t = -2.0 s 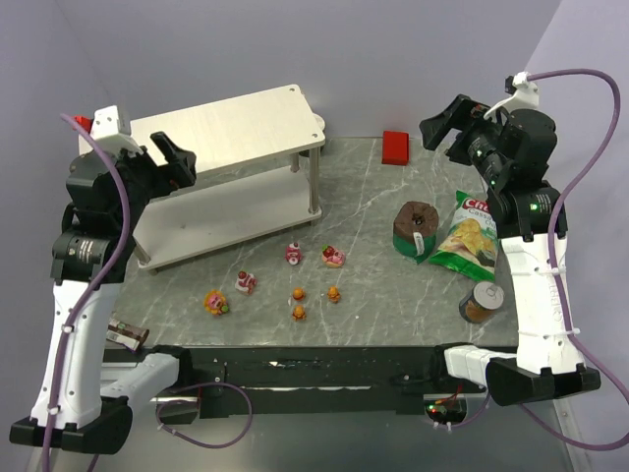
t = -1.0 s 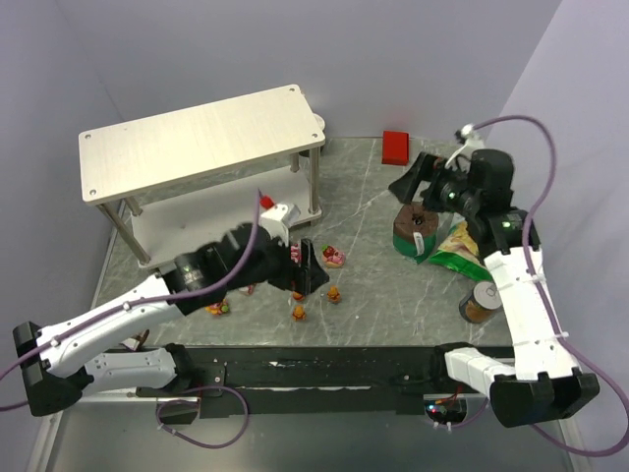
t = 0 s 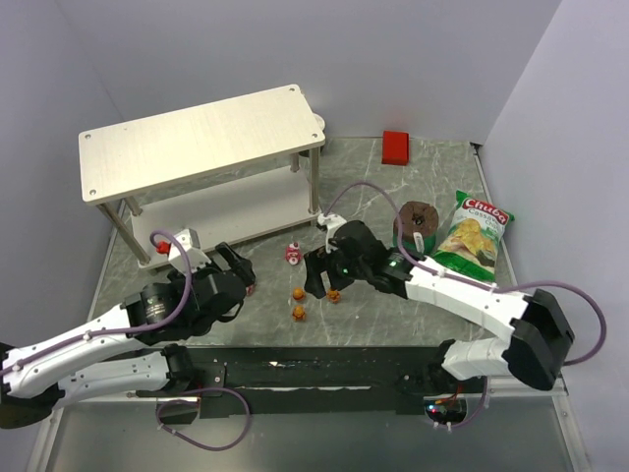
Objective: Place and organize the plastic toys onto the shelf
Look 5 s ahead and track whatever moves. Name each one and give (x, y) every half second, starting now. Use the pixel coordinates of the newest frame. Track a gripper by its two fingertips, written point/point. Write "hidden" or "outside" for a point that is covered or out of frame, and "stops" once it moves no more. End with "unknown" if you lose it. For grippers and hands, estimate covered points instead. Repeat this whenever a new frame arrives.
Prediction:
robot's left gripper: (216, 278)/(247, 261) (203, 295)/(233, 272) (180, 264)/(200, 242) (169, 257)/(189, 235) (172, 257)/(192, 236) (173, 257)/(193, 235) (178, 254)/(200, 233) (183, 252)/(207, 232) (192, 251)/(218, 232) stops
robot's right gripper: (306, 287)/(330, 274) (263, 296)/(282, 275) (233, 292)/(248, 270) (233, 292)/(247, 271) (239, 290)/(248, 275) (253, 276)/(265, 262) (260, 189)/(282, 178) (282, 131)/(306, 125) (276, 134)/(299, 128) (274, 131)/(297, 126) (276, 132)/(302, 127)

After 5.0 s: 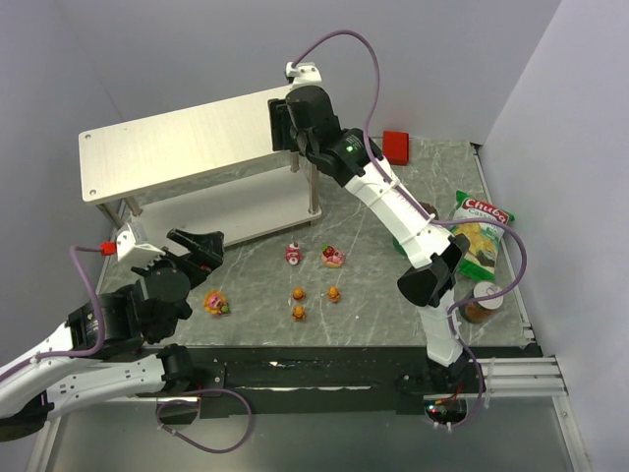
robot's left gripper: (194, 253)/(220, 233) (193, 255)/(220, 235) (193, 255)/(219, 235) (192, 256)/(218, 236) (192, 258)/(218, 237) (193, 255)/(221, 236) (230, 248)/(266, 239) (219, 286)/(251, 267) (260, 269)/(291, 259) (280, 251)/(310, 250) (282, 251)/(308, 252)
robot's right gripper: (276, 132)/(302, 127) (270, 131)/(303, 126) (271, 131)/(302, 129) (276, 131)/(300, 130) (274, 126)/(298, 126) (261, 130)/(298, 125) (292, 108)/(333, 103) (345, 159)/(385, 157) (367, 206)/(404, 209) (385, 217)/(423, 221) (389, 220)/(426, 225)

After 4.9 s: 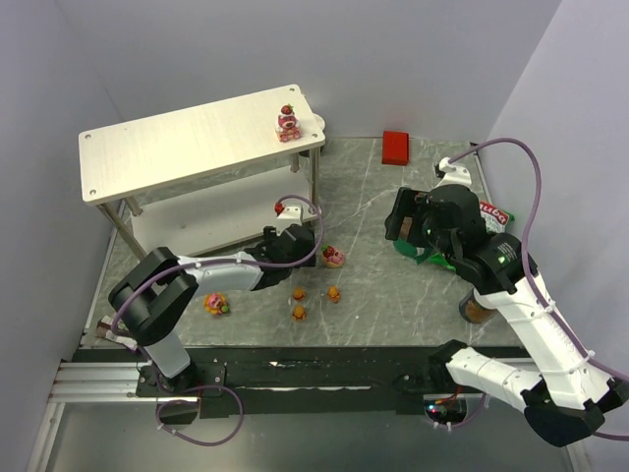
robot's left gripper: (283, 250)/(309, 251) (282, 251)/(304, 251) (284, 252)/(296, 252) (295, 229)/(309, 228) (261, 169)/(277, 164) (227, 150)/(243, 145) (221, 147)/(237, 144) (224, 148)/(239, 145) (219, 149)/(246, 144) (203, 141)/(244, 134) (267, 162)/(301, 183)

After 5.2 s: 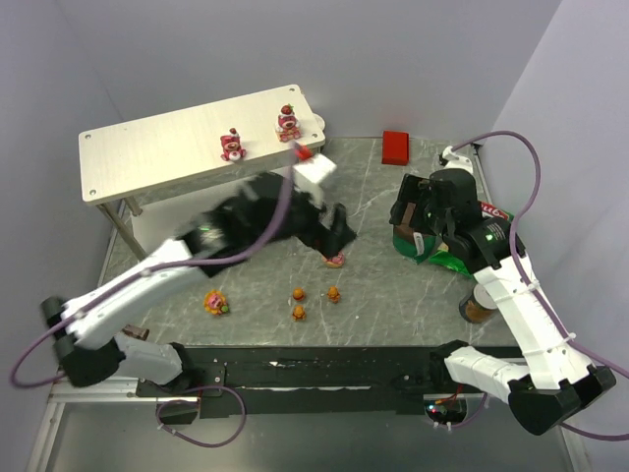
pink bear strawberry tart toy: (333, 257) hidden (333, 257) (333, 257) (333, 256) (329, 240) (269, 155) (180, 130) (163, 157) (167, 163) (172, 161)
robot's left gripper: (326, 210)/(355, 234) (331, 247)/(366, 255) (311, 254)/(342, 255) (319, 252)/(339, 251) (326, 248)/(334, 248) (325, 234)/(334, 235) (265, 141)/(277, 141) (156, 126)/(169, 119) (145, 156)/(157, 149) (153, 159)/(163, 151) (158, 157)/(167, 150)
robot's right gripper: (394, 209)/(430, 217) (413, 215)/(449, 227) (416, 222)/(451, 233) (418, 222)/(453, 233) (418, 222)/(454, 233) (413, 221)/(448, 232) (409, 215)/(443, 225) stops

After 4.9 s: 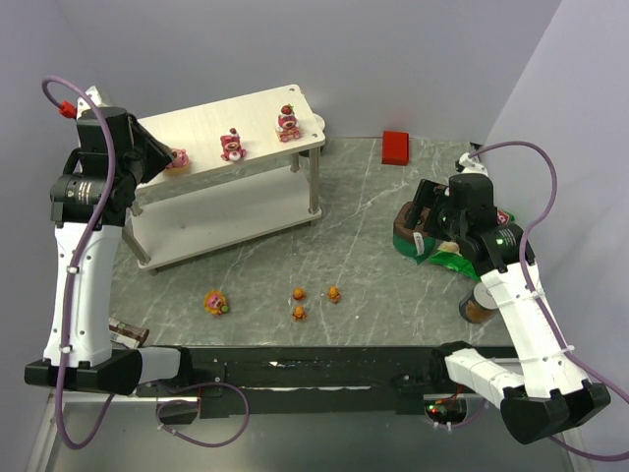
pink bear sunflower toy: (216, 303) (216, 303) (216, 303) (216, 303) (216, 303) (216, 303) (216, 303) (216, 303) (216, 304) (212, 297) (200, 256)
robot's left gripper: (158, 157)/(167, 150) (156, 157)/(168, 147) (152, 159)/(172, 143) (137, 153)/(168, 131) (182, 232)/(210, 220) (191, 301)/(211, 272) (196, 317)/(211, 284) (208, 315)/(223, 284) (207, 320)/(221, 293) (205, 312)/(215, 294) (191, 256)/(209, 243)

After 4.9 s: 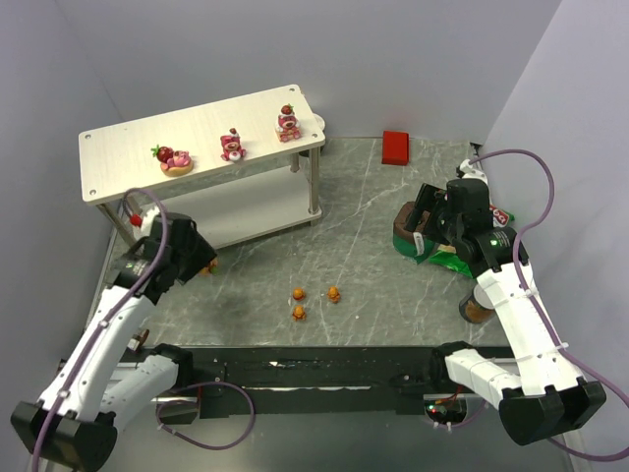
pink bear sunflower toy: (205, 263) (178, 230) (149, 201) (126, 184) (124, 175) (124, 171) (128, 173) (123, 173) (118, 172) stops
robot's left gripper: (197, 267)/(214, 253) (165, 215)/(187, 204) (142, 205)/(165, 190) (121, 188)/(140, 170) (113, 182)/(128, 161) (115, 176)/(128, 155) (115, 179)/(132, 161) (93, 171)/(113, 154) (95, 171)/(118, 157) (96, 171)/(124, 157) (90, 167)/(125, 149)

